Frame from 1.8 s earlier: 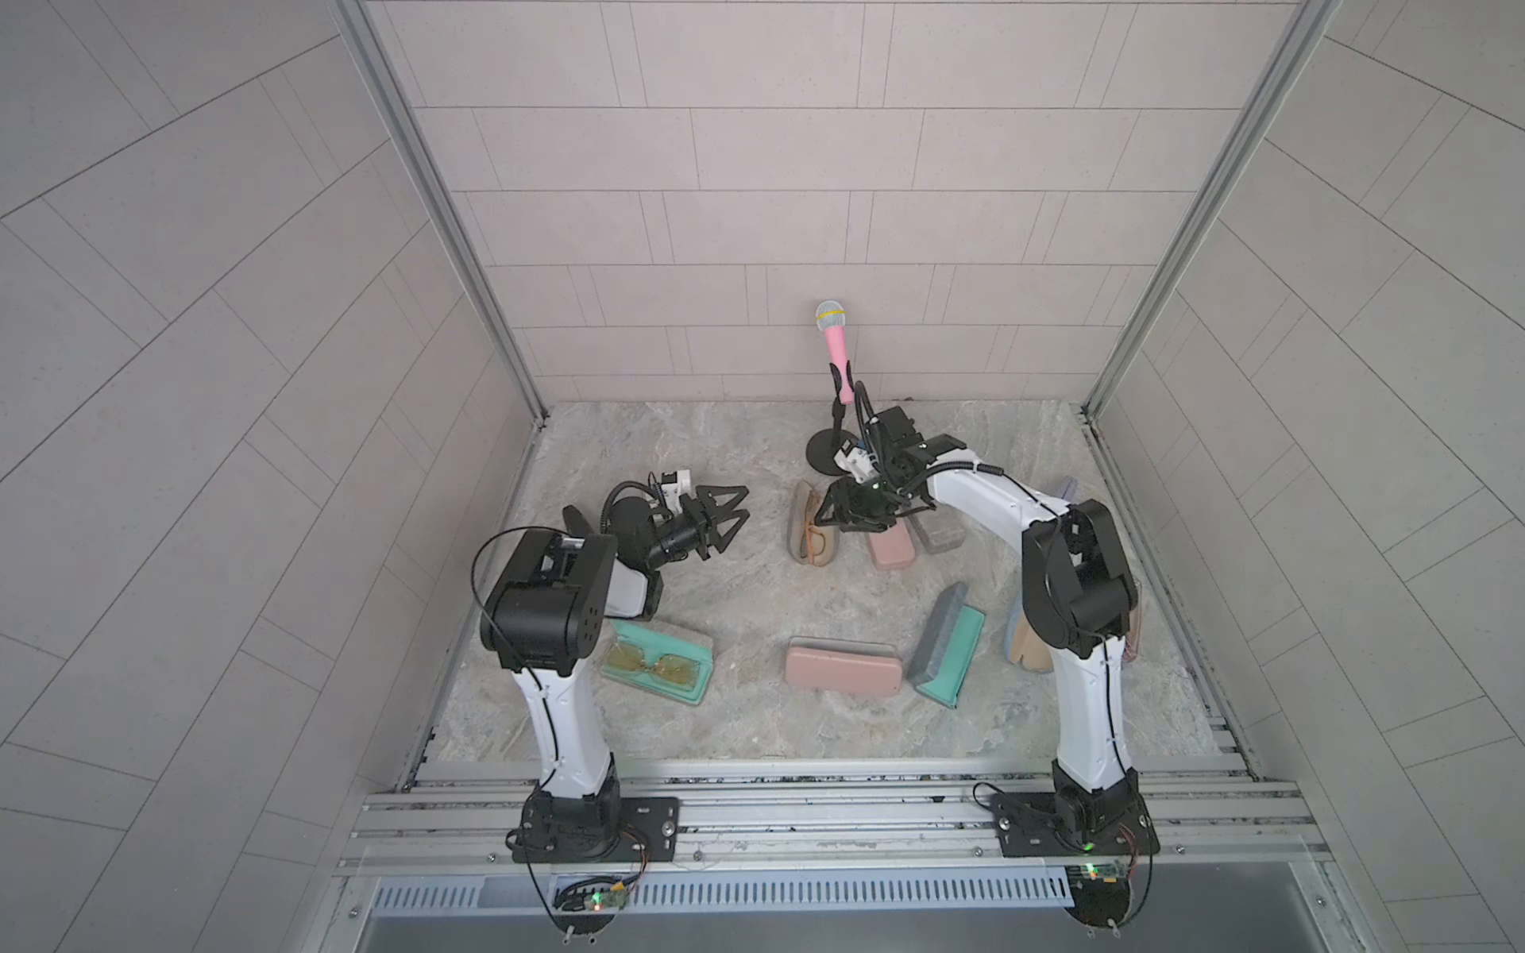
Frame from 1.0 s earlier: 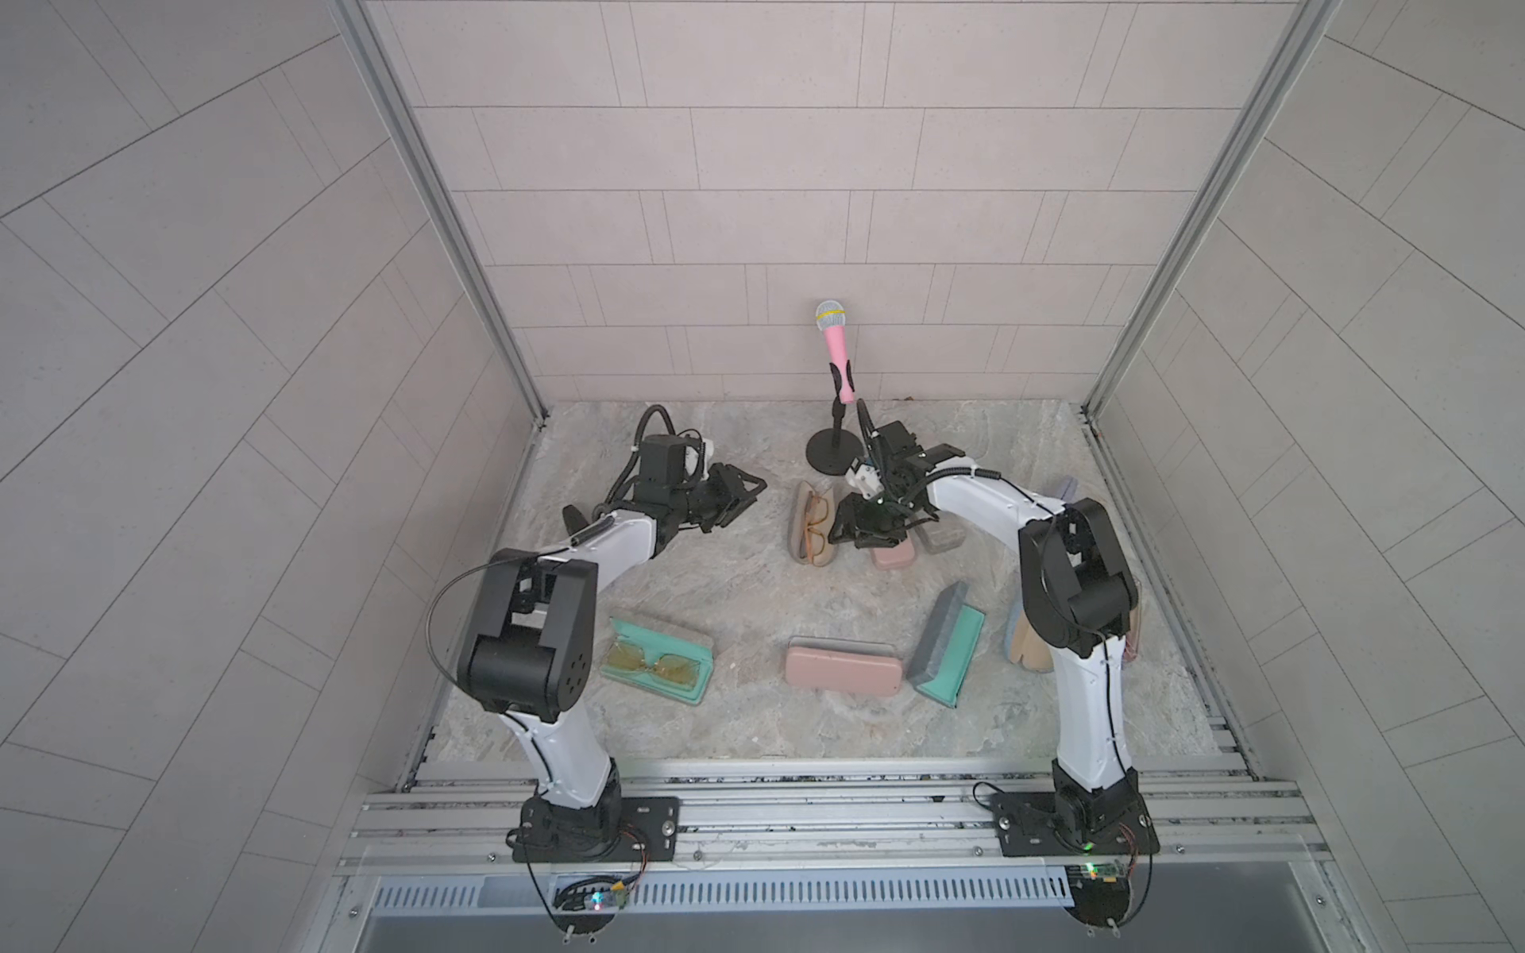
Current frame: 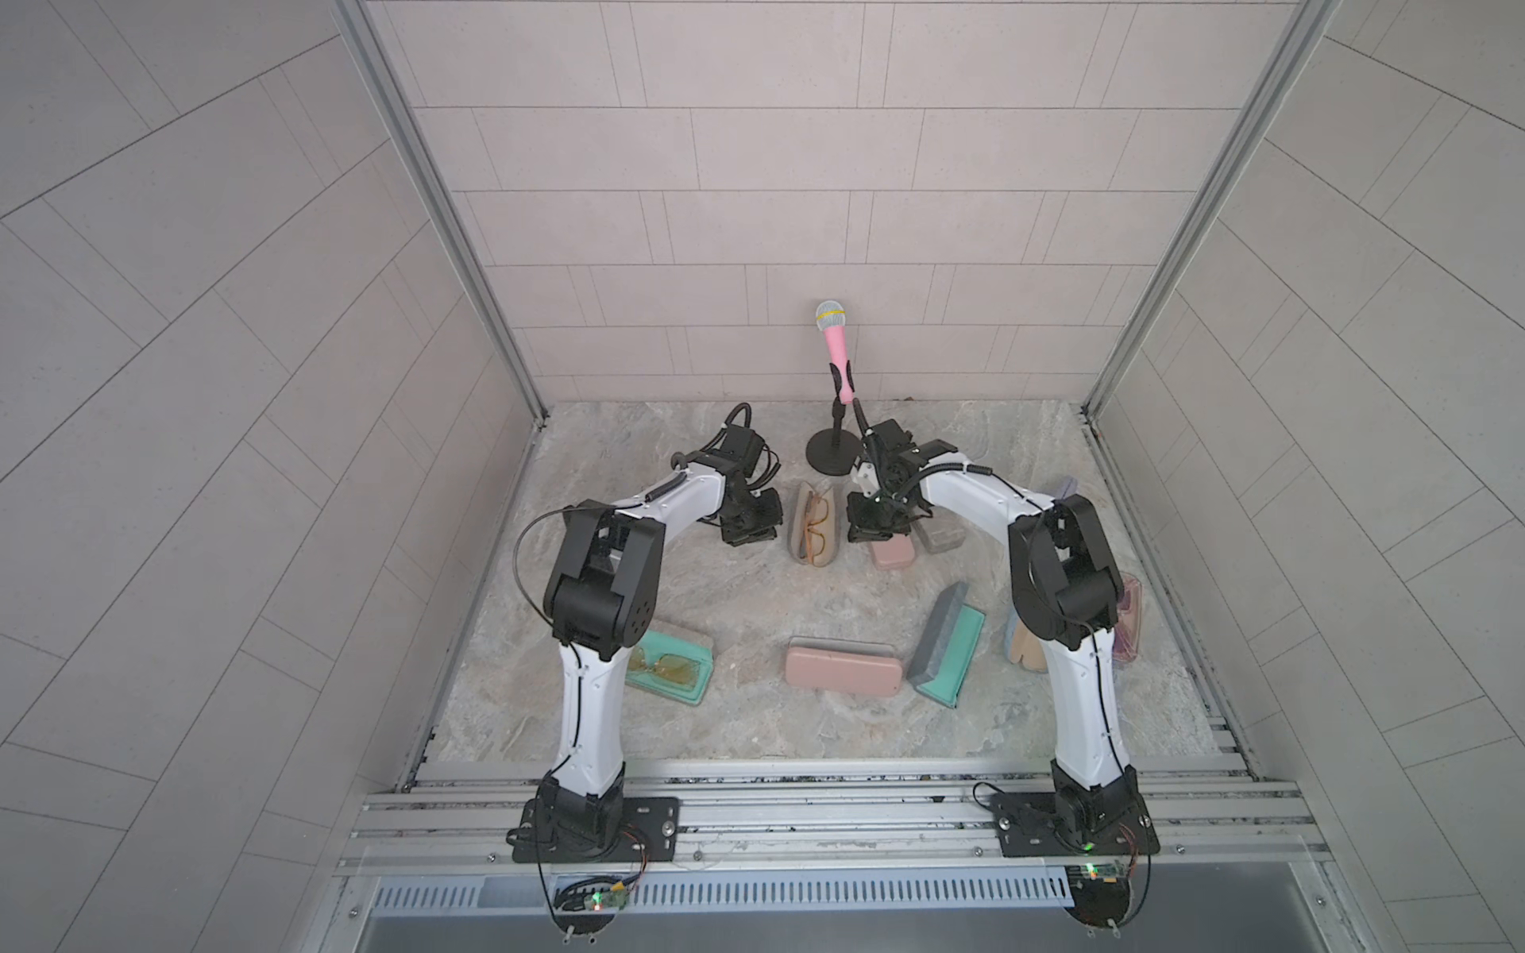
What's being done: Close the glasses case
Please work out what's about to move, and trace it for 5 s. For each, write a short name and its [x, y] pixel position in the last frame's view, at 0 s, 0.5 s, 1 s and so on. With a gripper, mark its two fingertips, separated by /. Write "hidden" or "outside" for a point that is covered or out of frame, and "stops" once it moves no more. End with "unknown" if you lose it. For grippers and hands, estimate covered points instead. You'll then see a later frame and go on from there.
gray oval case with brown glasses: [813, 524] [815, 524] [817, 524] [817, 527] [816, 530] [816, 533] [821, 538] stops

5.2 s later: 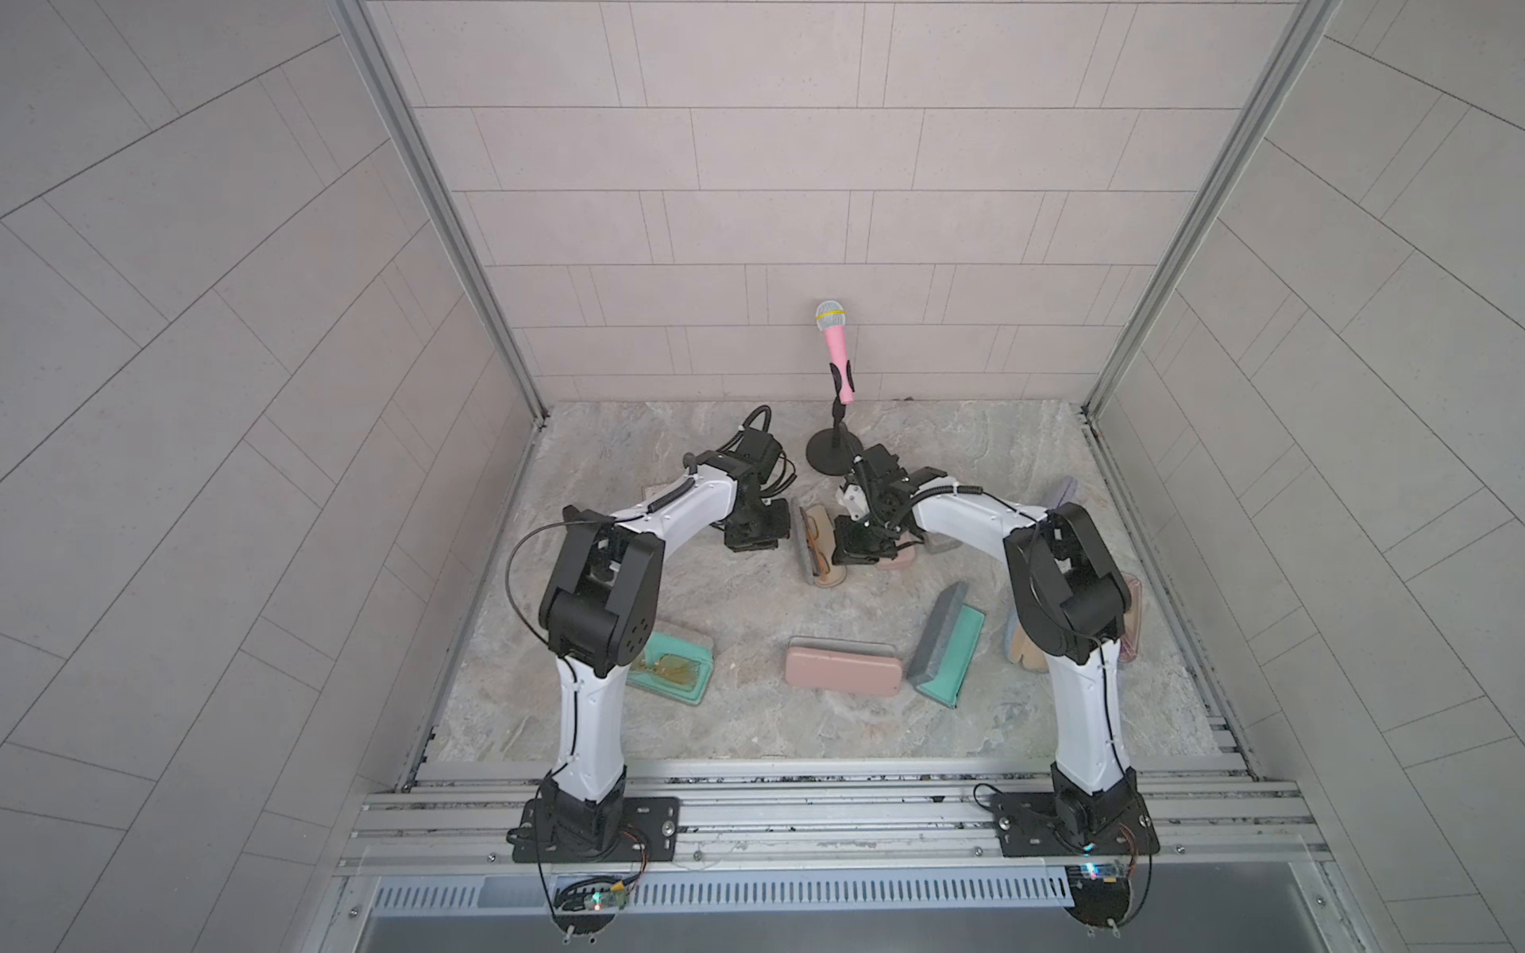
gray oval case with brown glasses: [820, 543] [805, 536] [808, 536] [798, 514] [786, 502] [782, 497] [799, 511] [822, 538] [815, 548] stops
right gripper: [834, 560]/[860, 562] [815, 553]/[841, 560] [820, 558]/[846, 565] [800, 532]/[828, 543] [790, 523]/[819, 537] [787, 522]/[815, 538] [810, 533]/[837, 543] [841, 555]/[865, 560] [829, 567]/[858, 572] [832, 553]/[860, 558] [839, 540]/[864, 544]

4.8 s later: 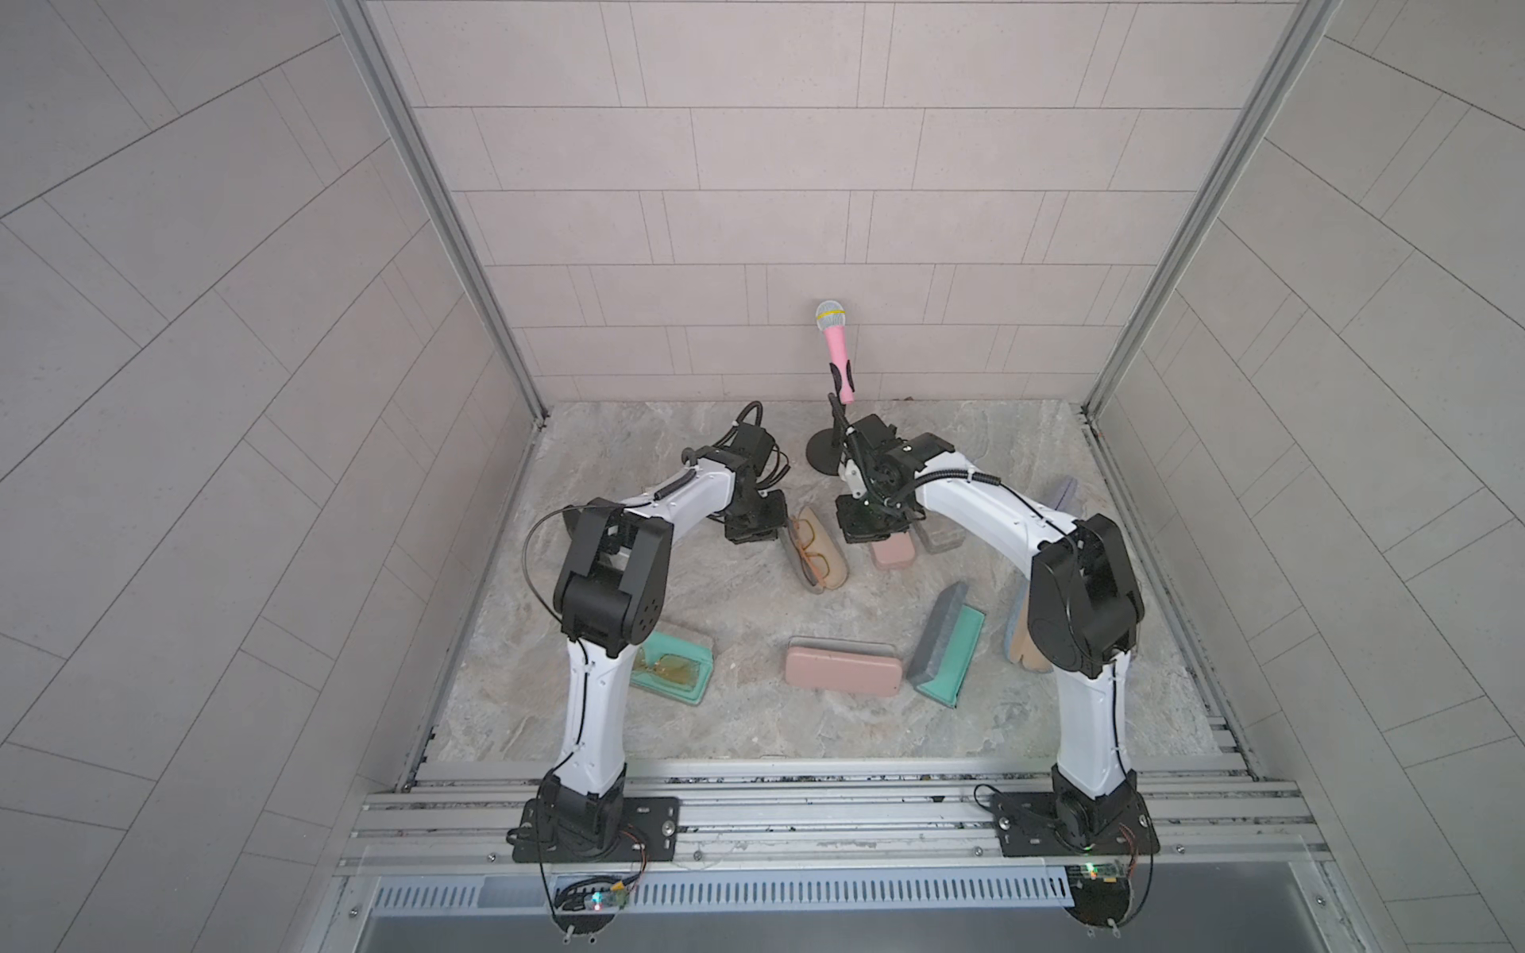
left gripper: [786, 519]/[779, 538] [794, 533]/[785, 552] [800, 540]/[791, 560] [803, 538]/[793, 560] [804, 538]/[795, 560] [798, 533]/[793, 552] [763, 518]/[756, 538] [729, 509]/[722, 530] [723, 524]/[716, 546] [730, 545]/[722, 567] [739, 567]/[730, 589]
right gripper: [841, 536]/[867, 541] [835, 547]/[858, 552] [829, 554]/[850, 557] [824, 557]/[846, 557] [828, 560]/[850, 559] [831, 565]/[853, 564] [827, 614]/[853, 633] [828, 658]/[859, 691] [814, 658]/[845, 687] [815, 645]/[844, 670] [818, 630]/[845, 651]

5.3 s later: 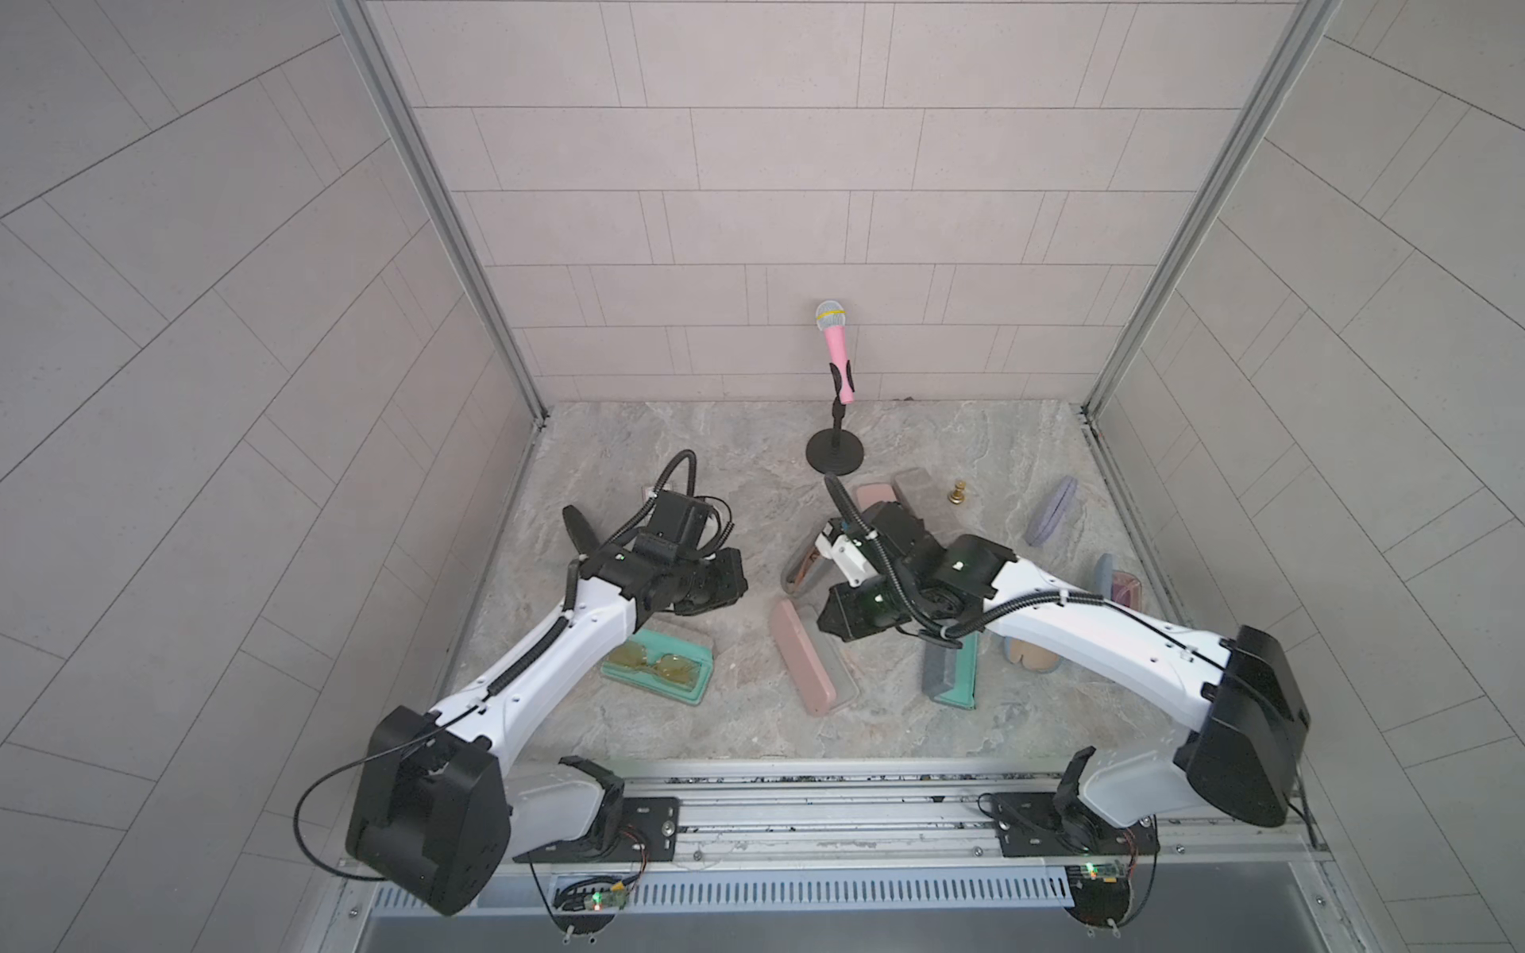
gray oval case with brown glasses: [813, 558] [813, 558] [813, 558] [813, 558] [813, 558] [813, 558] [812, 558] [809, 556] [807, 552] [798, 540] [780, 518]
left gripper: [743, 579]/[734, 600] [772, 641]/[760, 662] [803, 639]/[791, 660] [809, 634]/[798, 655] [816, 629]/[804, 651] [799, 608]/[787, 629] [754, 587]/[743, 608] [730, 600]/[721, 621] stops
right gripper: [820, 622]/[846, 641] [858, 627]/[867, 653] [843, 629]/[848, 655] [844, 627]/[847, 652] [845, 625]/[846, 650] [831, 599]/[830, 623] [796, 556]/[807, 577] [782, 549]/[814, 565] [790, 556]/[822, 568] [790, 547]/[818, 558] [776, 525]/[804, 545]

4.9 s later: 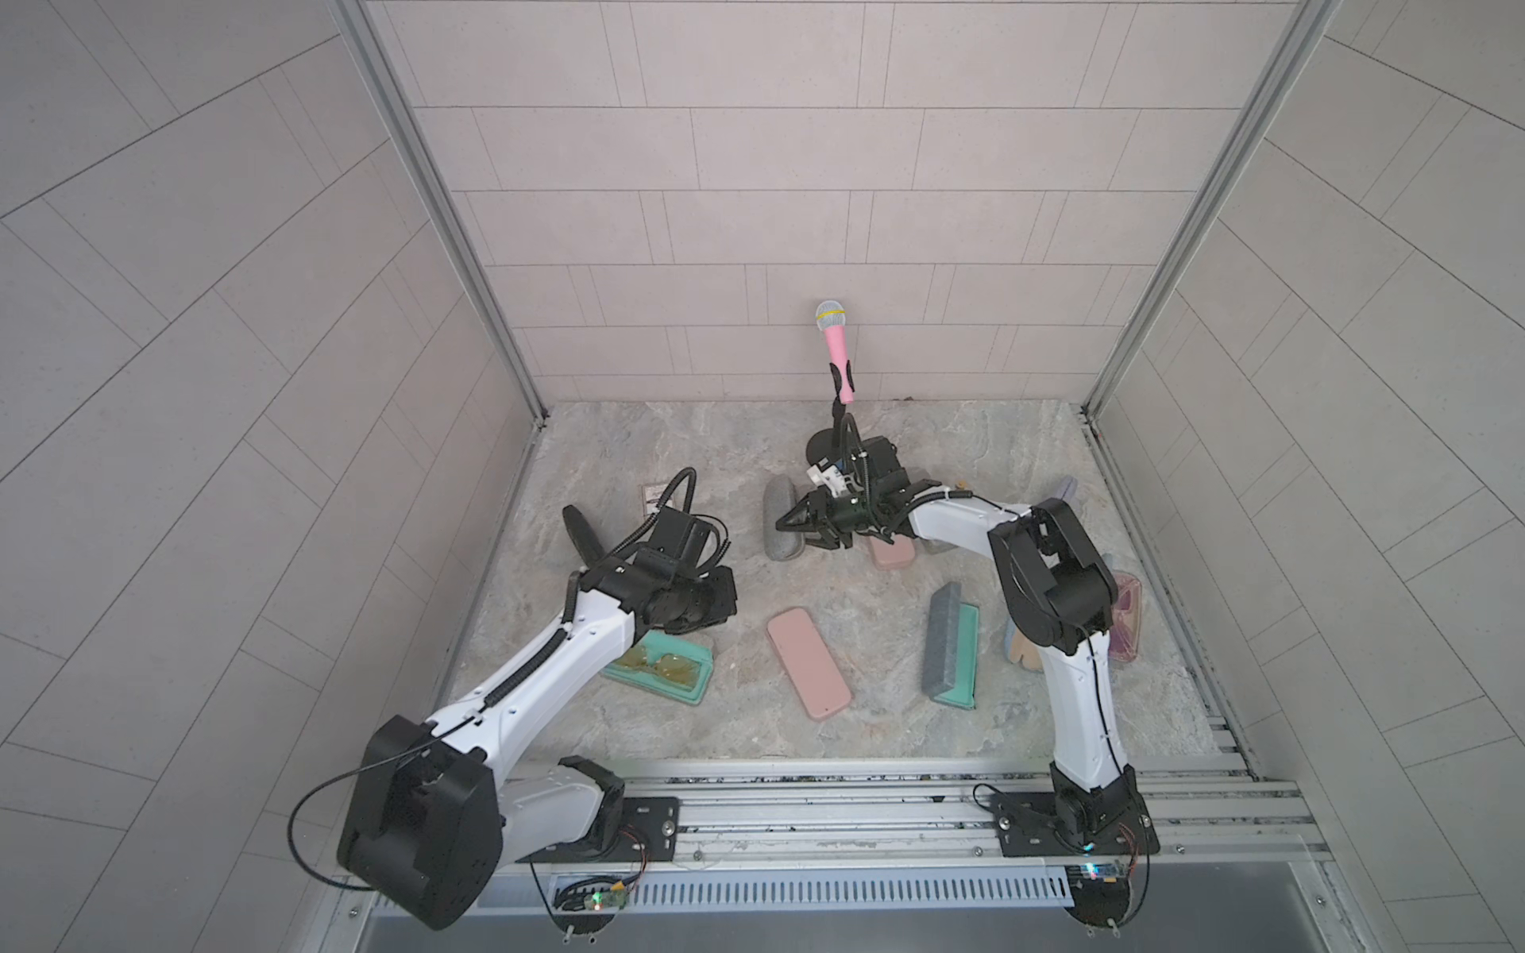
gray oval case with brown glasses: [782, 517] [766, 529] [733, 548] stops
gray case with teal lining: [951, 648] [951, 648] [951, 648] [951, 648] [951, 648] [940, 646] [910, 642] [872, 639] stops
left gripper: [734, 600]/[724, 622] [736, 600]/[727, 622] [736, 600]/[727, 622] [736, 586]/[727, 607] [743, 585]/[732, 607] [745, 584]/[734, 605] [749, 586]/[737, 607] [757, 590]/[745, 612] [795, 599]/[783, 621] [846, 619]/[834, 641] [867, 620]/[853, 641]
right gripper: [777, 524]/[805, 543] [772, 533]/[800, 553] [780, 540]/[805, 561] [821, 549]/[828, 571] [916, 618]/[923, 639] [915, 639]/[922, 666] [885, 636]/[890, 663] [853, 632]/[851, 654] [866, 607]/[868, 633] [911, 631]/[914, 657] [899, 632]/[897, 656]

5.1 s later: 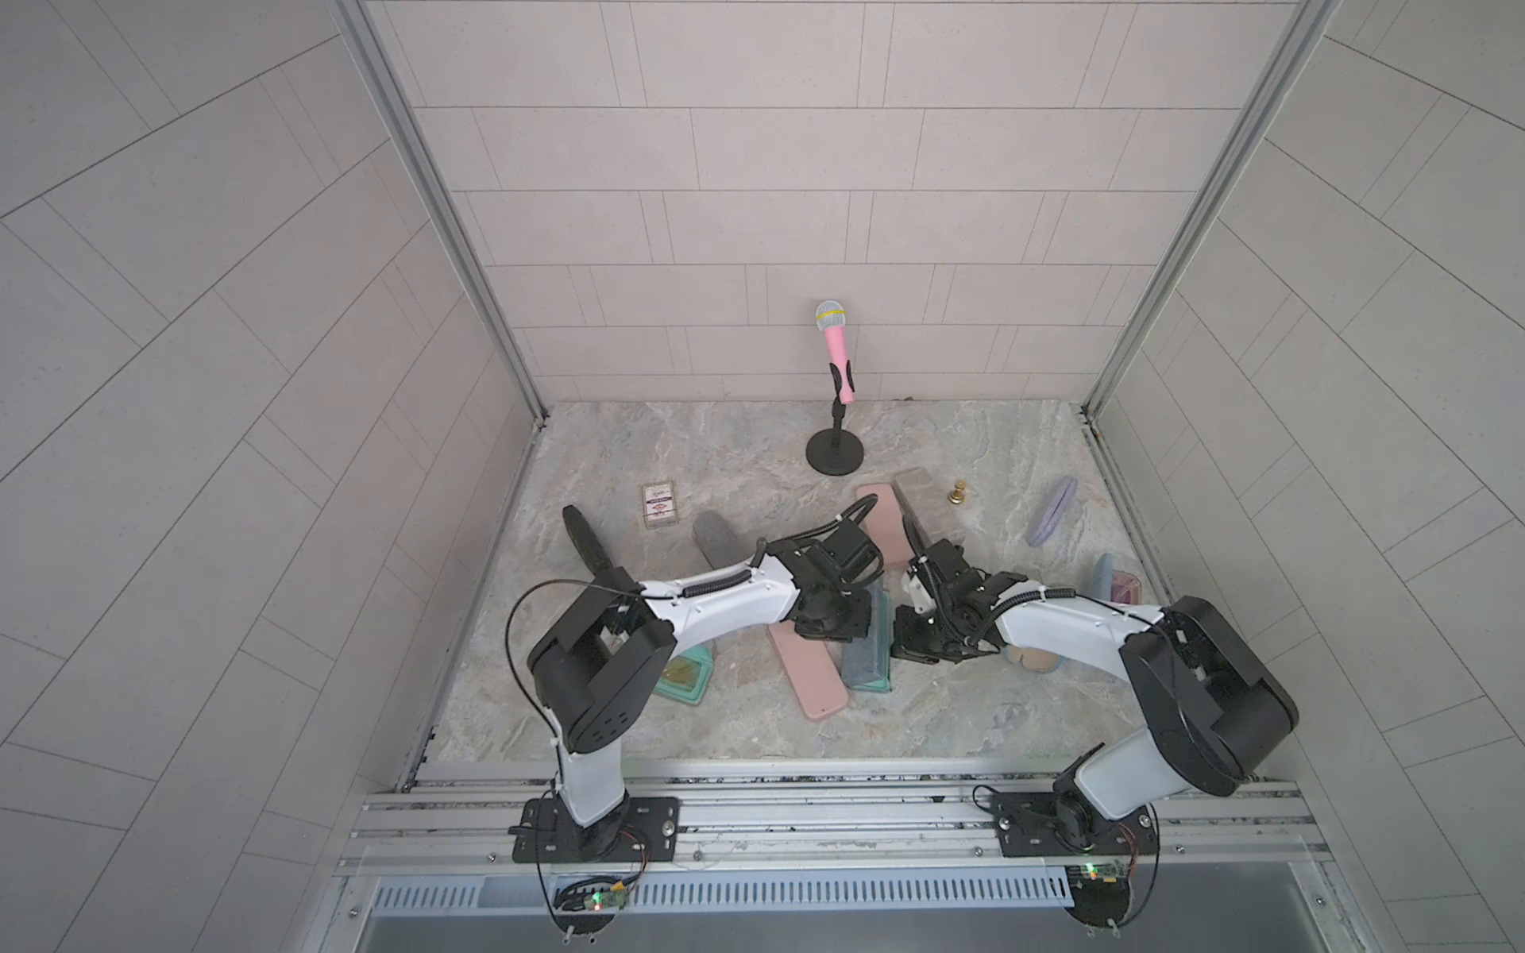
blue case with tan lining: [1032, 622] [1032, 622] [1032, 622] [1032, 622] [1023, 619] [1009, 615] [951, 636] [937, 641] stops
left gripper: [870, 619]/[855, 641] [882, 631]/[867, 653] [875, 606]/[865, 635] [868, 580]/[863, 617] [865, 569]/[863, 610] [865, 569]/[863, 610] [863, 571]/[861, 614] [863, 572]/[861, 615] [862, 579]/[860, 617] [862, 600]/[852, 625] [867, 605]/[855, 629]
right gripper: [896, 631]/[893, 655] [884, 627]/[882, 650] [921, 620]/[920, 643] [958, 613]/[959, 637] [966, 614]/[969, 638] [956, 621]/[959, 645] [906, 651]/[911, 677] [894, 655]/[901, 682] [922, 644]/[927, 672] [987, 641]/[986, 667] [987, 648]/[984, 674]

